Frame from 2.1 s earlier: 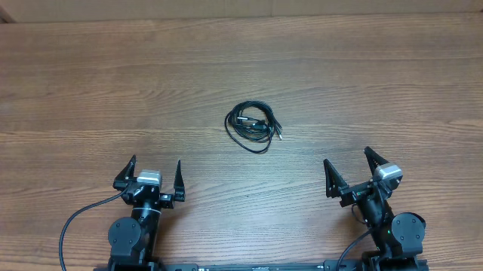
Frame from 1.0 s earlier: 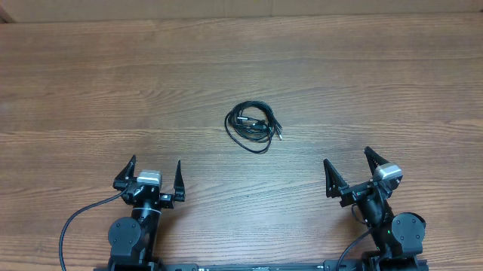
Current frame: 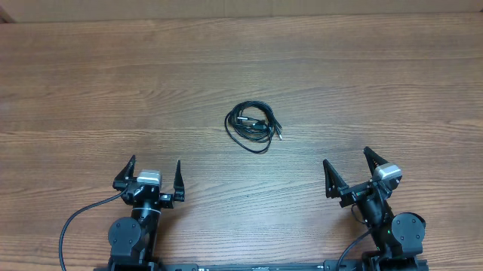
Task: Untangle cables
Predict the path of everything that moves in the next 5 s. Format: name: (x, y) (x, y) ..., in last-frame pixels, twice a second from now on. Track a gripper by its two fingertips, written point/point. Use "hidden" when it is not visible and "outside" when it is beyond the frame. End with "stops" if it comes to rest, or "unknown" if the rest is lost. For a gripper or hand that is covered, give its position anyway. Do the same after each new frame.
black cable with white tag: (254, 126) (254, 126) (254, 126) (254, 126) (254, 126) (254, 126) (254, 126) (254, 126) (254, 126) (254, 126) (251, 111)
black cable with silver plug: (253, 123) (253, 123) (253, 123) (253, 123) (253, 123) (253, 123) (253, 123) (253, 123) (253, 123) (253, 124) (250, 112)
robot's left gripper: (136, 157)/(178, 162) (140, 156)/(180, 160) (150, 155)/(189, 164) (151, 154)/(191, 164) (150, 134)/(191, 145) (165, 85)/(202, 88) (199, 74)/(230, 74) (231, 105)/(258, 109) (227, 108)/(247, 111) (230, 111)/(243, 113) (231, 112)/(231, 112)
robot's right gripper: (327, 161)/(363, 149) (326, 161)/(362, 149) (320, 167)/(353, 154) (324, 167)/(357, 154) (322, 134)/(355, 126) (318, 104)/(353, 99) (314, 93)/(346, 94) (310, 97)/(339, 103) stops

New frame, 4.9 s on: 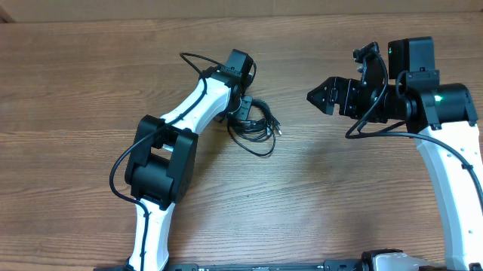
black cable with white tag: (254, 125) (243, 72) (248, 66) (256, 89) (256, 94) (254, 97) (253, 101) (248, 90) (248, 85) (242, 77) (246, 79)
black cable with silver plug: (254, 124) (241, 78) (244, 76) (248, 95) (251, 100) (248, 104) (246, 108) (245, 98) (245, 94) (242, 87) (242, 87)
robot's left gripper: (233, 113)/(234, 113) (226, 58)/(226, 58) (226, 57)/(226, 57) (233, 75)/(234, 75) (239, 82)/(240, 82) (248, 81)/(249, 81) (249, 80)/(249, 80) (245, 71)/(245, 71) (248, 70)/(248, 70) (248, 63)/(248, 63) (243, 69)/(243, 69)
robot's right gripper: (310, 98)/(339, 104) (305, 85)/(331, 91) (286, 74)/(308, 76) (266, 65)/(281, 70) (253, 71)/(262, 78) (251, 72)/(260, 79) (254, 73)/(263, 81) (259, 80)/(268, 88) (249, 72)/(258, 80) (242, 59)/(251, 67) (250, 70)/(250, 70)

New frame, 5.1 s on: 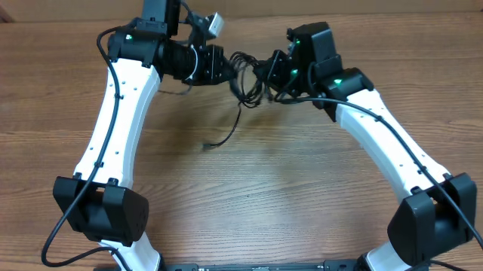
black cable with white tag: (248, 81) (243, 90) (221, 113) (224, 100) (238, 93) (236, 93) (230, 95) (227, 98) (227, 99) (230, 101) (256, 82)
black cable with silver plug: (243, 88) (232, 81) (212, 96) (227, 80) (242, 71) (242, 70) (237, 71) (235, 74) (234, 76) (234, 81) (246, 72)
robot's left gripper: (233, 74)/(233, 74) (192, 82)/(193, 82) (206, 78)/(206, 78) (227, 69)/(227, 69) (239, 48)/(239, 48) (240, 49)/(240, 49) (240, 50)/(240, 50) (240, 51)/(240, 51) (240, 52)/(240, 52) (215, 62)/(216, 62) (184, 66)/(184, 66)
robot's right gripper: (259, 72)/(259, 72) (329, 62)/(329, 62) (362, 91)/(365, 93) (315, 78)/(329, 90) (266, 64)/(278, 76) (250, 60)/(260, 72) (251, 61)/(257, 68) (247, 71)/(253, 77) (237, 75)/(243, 84) (252, 82)/(252, 82) (303, 63)/(303, 63)

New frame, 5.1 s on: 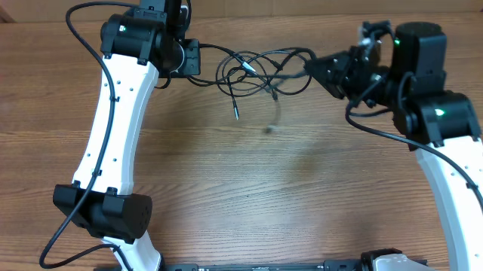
black cable with white tag: (262, 78) (255, 84) (222, 75) (251, 85) (237, 92) (237, 97) (231, 104) (226, 109) (217, 122) (209, 134) (209, 134)
black cable with silver plug: (249, 70) (261, 78) (228, 56) (251, 63) (241, 69) (237, 75) (230, 80) (224, 88) (214, 107) (207, 123) (207, 123)
robot's left gripper: (185, 66)/(185, 66) (208, 50)/(208, 50) (246, 37)/(246, 37) (247, 38)/(247, 38) (249, 43)/(249, 43) (247, 45)/(247, 45) (230, 42)/(231, 42) (225, 40)/(225, 40) (195, 74)/(205, 73) (199, 83)/(211, 87) (218, 109)/(221, 110)
robot's right gripper: (311, 69)/(311, 69) (343, 115)/(343, 115) (305, 102)/(324, 110) (277, 72)/(293, 77) (259, 69)/(272, 81) (255, 73)/(260, 79) (252, 93)/(267, 98) (252, 102)/(269, 106) (282, 94)/(304, 103) (287, 93)/(311, 103) (287, 93)/(311, 103)

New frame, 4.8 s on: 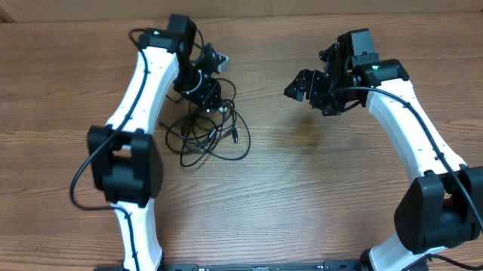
black cable with white tag: (209, 134) (209, 134) (209, 134) (214, 133) (224, 74) (220, 119) (214, 103) (206, 106) (200, 107) (202, 106) (209, 105)
black cable with silver plug: (207, 123) (207, 123) (207, 123) (211, 121) (223, 53) (217, 87) (205, 72) (200, 73) (196, 74) (197, 72) (196, 70)
robot's left gripper: (212, 102)/(221, 106) (218, 104)/(222, 106) (210, 92)/(221, 98) (223, 89)/(223, 89) (225, 5)/(225, 5) outside outside outside outside outside outside
robot's right gripper: (287, 93)/(311, 103) (287, 93)/(311, 103) (287, 93)/(311, 103) (286, 93)/(312, 103) (276, 93)/(299, 98) (237, 85)/(258, 83) (241, 83)/(265, 95) (220, 91)/(245, 103) (195, 94)/(219, 102) (197, 87)/(215, 94) (189, 74)/(208, 84)

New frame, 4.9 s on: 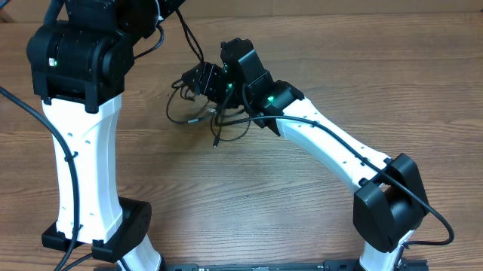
black cable with white tag: (204, 105) (229, 107) (243, 106) (246, 108) (245, 111) stops
black cable with silver plug: (198, 72) (189, 62) (168, 64) (183, 59) (153, 68) (108, 91) (63, 115) (46, 128) (44, 138) stops
robot's left gripper: outside outside outside outside outside outside outside outside outside/(2, 78) outside/(29, 12) (149, 38)/(182, 36)
robot's right gripper: (186, 78)/(205, 87) (229, 105)/(247, 113) (291, 99)/(314, 110) (305, 98)/(329, 110) (278, 101)/(302, 110) (272, 103)/(297, 111) (273, 102)/(297, 110) (273, 103)/(298, 111) (273, 104)/(298, 112) (273, 103)/(298, 111) (277, 101)/(302, 110)

